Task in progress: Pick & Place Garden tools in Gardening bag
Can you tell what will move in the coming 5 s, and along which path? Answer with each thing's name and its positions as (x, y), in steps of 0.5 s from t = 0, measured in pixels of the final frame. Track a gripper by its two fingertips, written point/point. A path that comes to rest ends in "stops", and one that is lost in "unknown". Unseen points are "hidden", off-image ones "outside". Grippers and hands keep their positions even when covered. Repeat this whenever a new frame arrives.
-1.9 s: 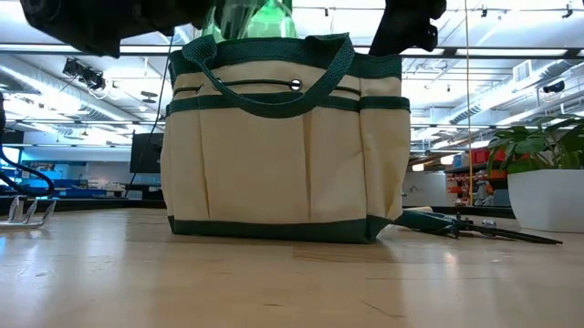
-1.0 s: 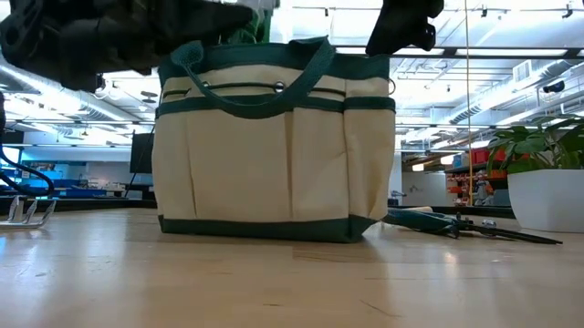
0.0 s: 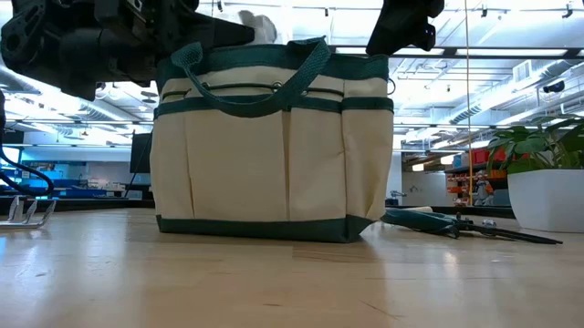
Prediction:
green spray bottle: (255, 108) (259, 112) (261, 118) (260, 129) (259, 138) stops
robot's left gripper: (266, 54)/(254, 35) (265, 56)/(253, 37) (260, 37)/(251, 21) (246, 14)/outside (240, 10)/outside (240, 10)/outside (240, 7)/outside (238, 9)/outside (237, 12)/outside stops
robot's right gripper: (369, 55)/(371, 62) (369, 55)/(371, 62) (369, 55)/(371, 62) (370, 60)/(372, 66) (406, 108)/(407, 107) (418, 166)/(418, 164) (411, 192)/(408, 187) (410, 206)/(405, 200) (413, 219)/(408, 214) (416, 224)/(411, 219) (424, 226)/(420, 223)

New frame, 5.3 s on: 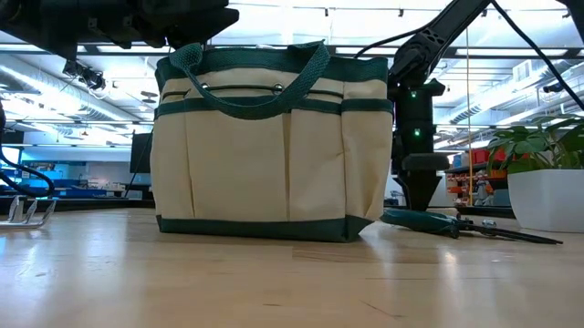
wooden-handled garden tool: (401, 213) (403, 214) (389, 199) (370, 164) hidden hidden (307, 16) (317, 9) (328, 2) (324, 2) (316, 4)
robot's right gripper: (423, 226)/(419, 224) (420, 226)/(419, 225) (391, 203)/(391, 203) (378, 173)/(378, 174) (351, 123)/(351, 124) (323, 65)/(323, 68) (311, 16)/(311, 21) outside outside (311, 13)/(312, 20) (307, 22)/(308, 28)

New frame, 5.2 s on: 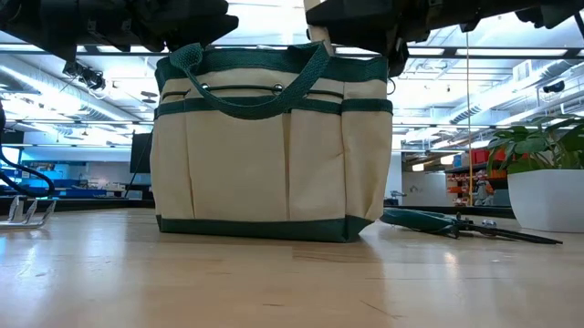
wooden-handled garden tool: (312, 5) (305, 15) (298, 26) hidden hidden hidden hidden hidden hidden hidden hidden
robot's right gripper: (309, 25)/(310, 31) (305, 49)/(306, 55) (305, 49)/(307, 59) (305, 41)/(308, 54) (351, 32)/(352, 46) (404, 91)/(405, 106) (414, 137)/(418, 147) (411, 140)/(416, 151) (411, 143)/(415, 154) (412, 182)/(418, 187) (410, 196)/(417, 199)

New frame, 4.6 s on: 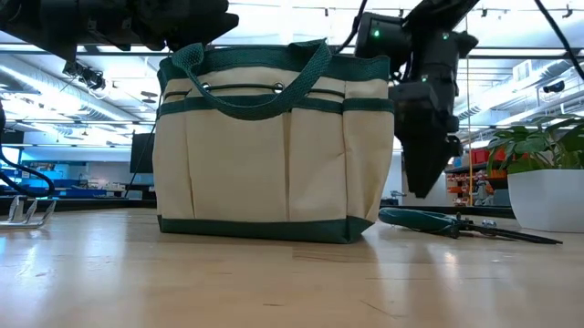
green-handled pruning shears: (459, 225) (459, 225) (459, 225) (459, 225) (459, 225) (458, 225) (461, 224) (468, 214) (433, 175) (379, 111) (346, 65)
robot's right gripper: (414, 192)/(420, 196) (410, 197)/(417, 200) (406, 204)/(413, 207) (405, 205)/(412, 208) (406, 205)/(414, 208) (409, 211)/(417, 214) (408, 227)/(416, 228) (409, 220)/(410, 220) (389, 174)/(391, 175) (353, 100)/(354, 102) (320, 46)/(320, 48)

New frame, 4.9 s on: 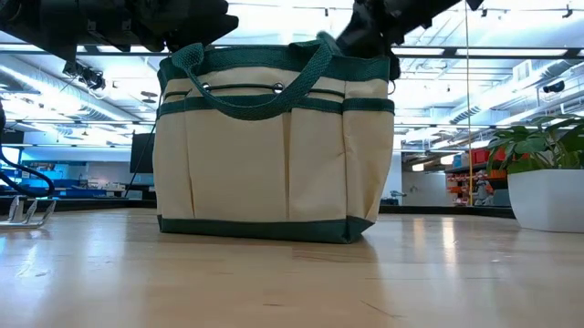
green-handled pruning shears: (351, 75) (325, 27) (321, 2) (306, 2) (313, 14) (312, 29) (310, 42) (305, 57) (302, 65) hidden hidden
robot's right gripper: (325, 58)/(326, 60) outside/(309, 2) outside outside outside outside (293, 5)/(294, 7) (297, 17)/(300, 24) (299, 20)/(302, 29) (302, 25)/(304, 34) (298, 29)/(301, 37)

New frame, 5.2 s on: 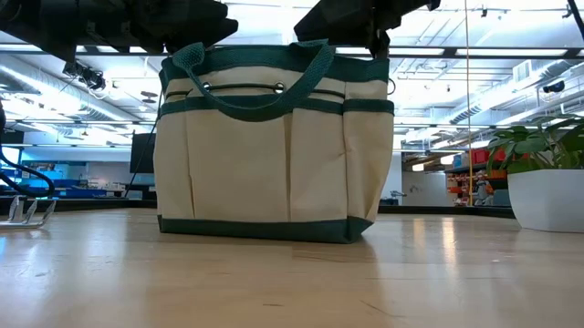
robot's left gripper: (237, 25)/(227, 11) (231, 17)/outside (156, 41)/(150, 18) (80, 78)/(72, 60) (39, 124)/(29, 112) (20, 157)/(10, 150) (17, 171)/(7, 165) (10, 196)/(1, 192) (31, 196)/(25, 192) (69, 137)/(62, 123) (82, 92)/(65, 74)
robot's right gripper: (297, 34)/(300, 41) (297, 35)/(300, 42) (299, 39)/(302, 45) (300, 41)/(303, 47) (301, 45)/(304, 50) (302, 45)/(304, 51) (302, 46)/(305, 52) (302, 46)/(305, 52) (303, 48)/(306, 53) stops

